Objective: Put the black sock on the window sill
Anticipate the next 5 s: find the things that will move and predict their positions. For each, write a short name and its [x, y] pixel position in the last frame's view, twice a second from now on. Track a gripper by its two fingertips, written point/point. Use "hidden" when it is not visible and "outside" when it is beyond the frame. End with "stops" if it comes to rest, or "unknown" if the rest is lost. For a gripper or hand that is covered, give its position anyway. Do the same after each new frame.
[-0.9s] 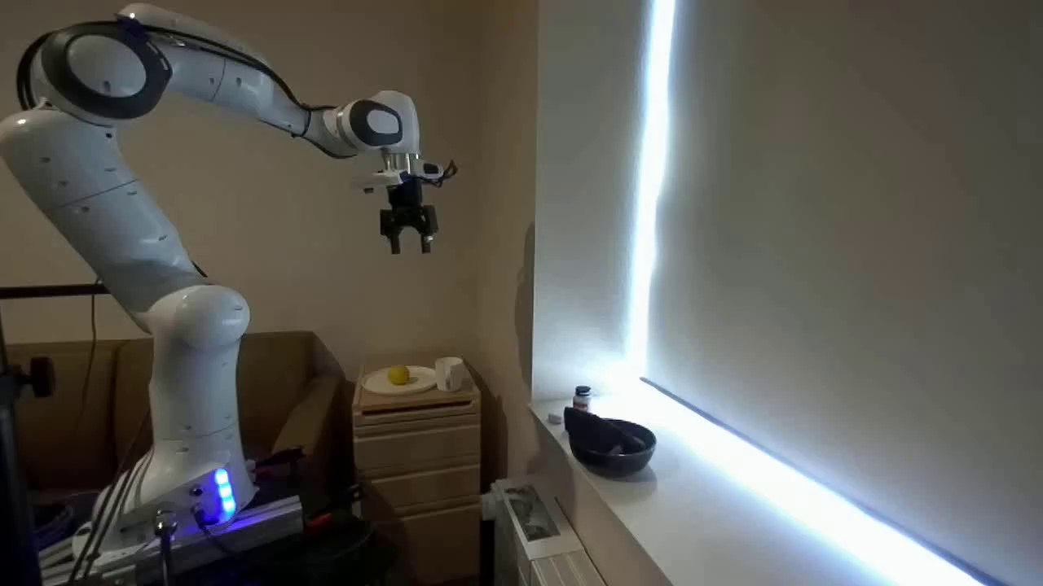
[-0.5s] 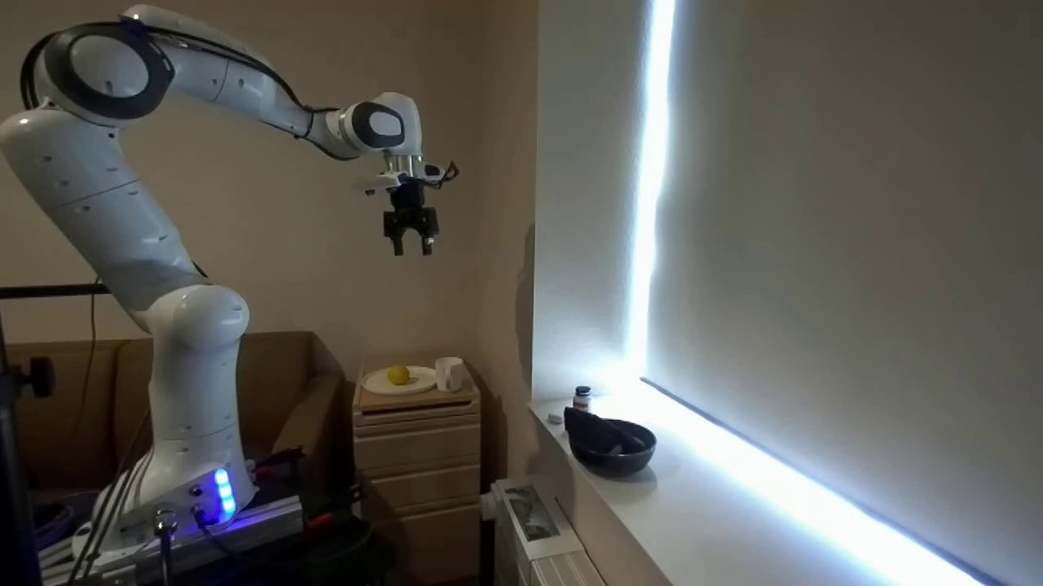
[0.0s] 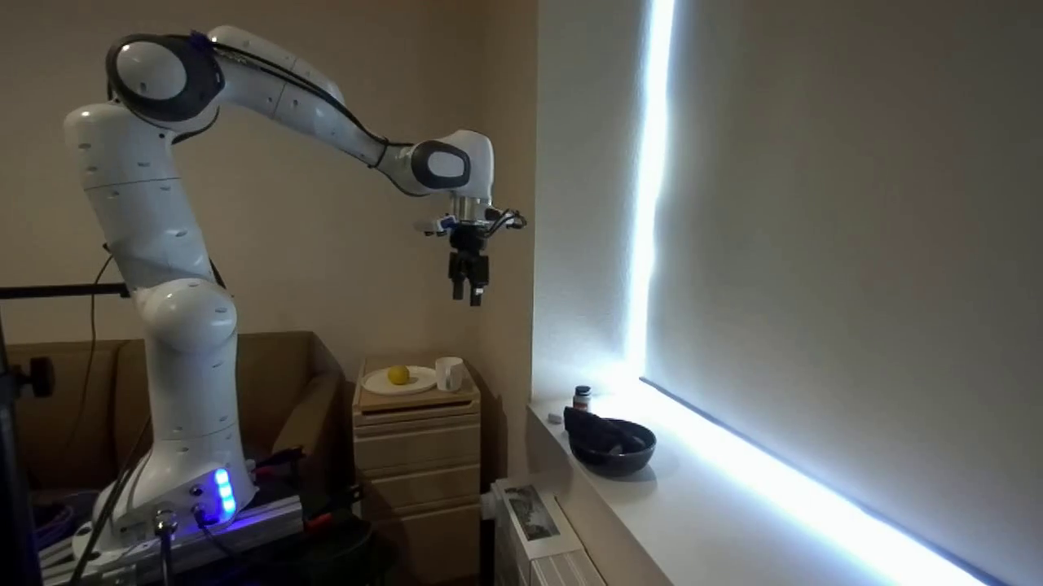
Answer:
gripper: [476, 305]/[459, 300] [483, 316]/[470, 309] [499, 326]/[491, 320] [526, 346]/[527, 336] [535, 346]/[538, 336] [549, 371]/[562, 360] [552, 380]/[568, 368] [559, 405]/[583, 393] [560, 413]/[587, 401] [562, 424]/[589, 414] [570, 426]/[582, 421]

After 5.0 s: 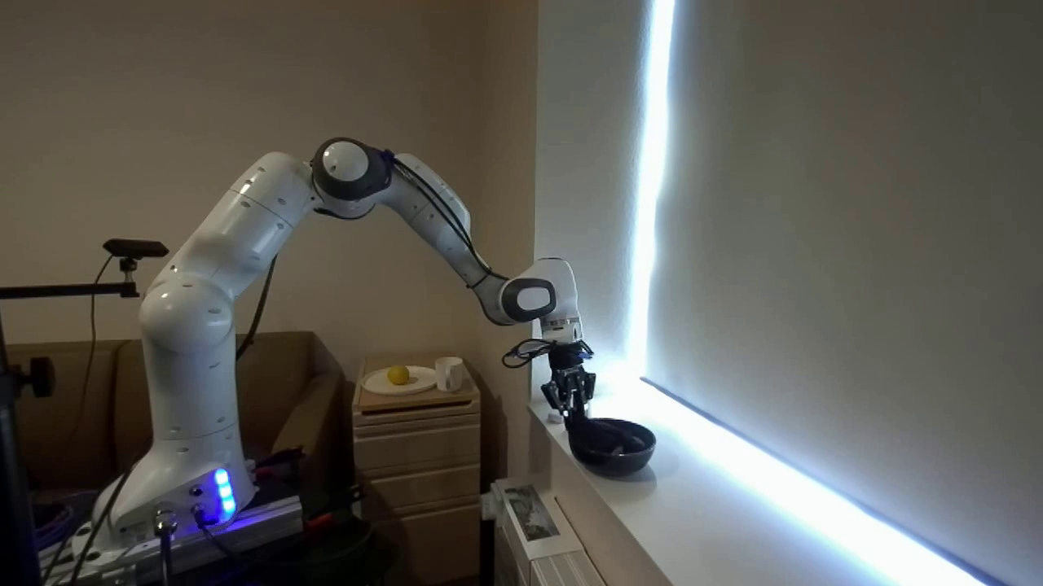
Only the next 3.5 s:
black sock: [598, 435] [610, 429] [658, 395] [675, 403] [667, 442] [667, 467] [680, 477] [676, 492]
gripper: [570, 426]/[582, 421] [585, 420]/[588, 419] [638, 365]/[642, 363] [656, 364]/[660, 362] [648, 422]/[653, 420] [651, 429]/[656, 427] [665, 441]/[671, 441] [654, 462]/[667, 461]

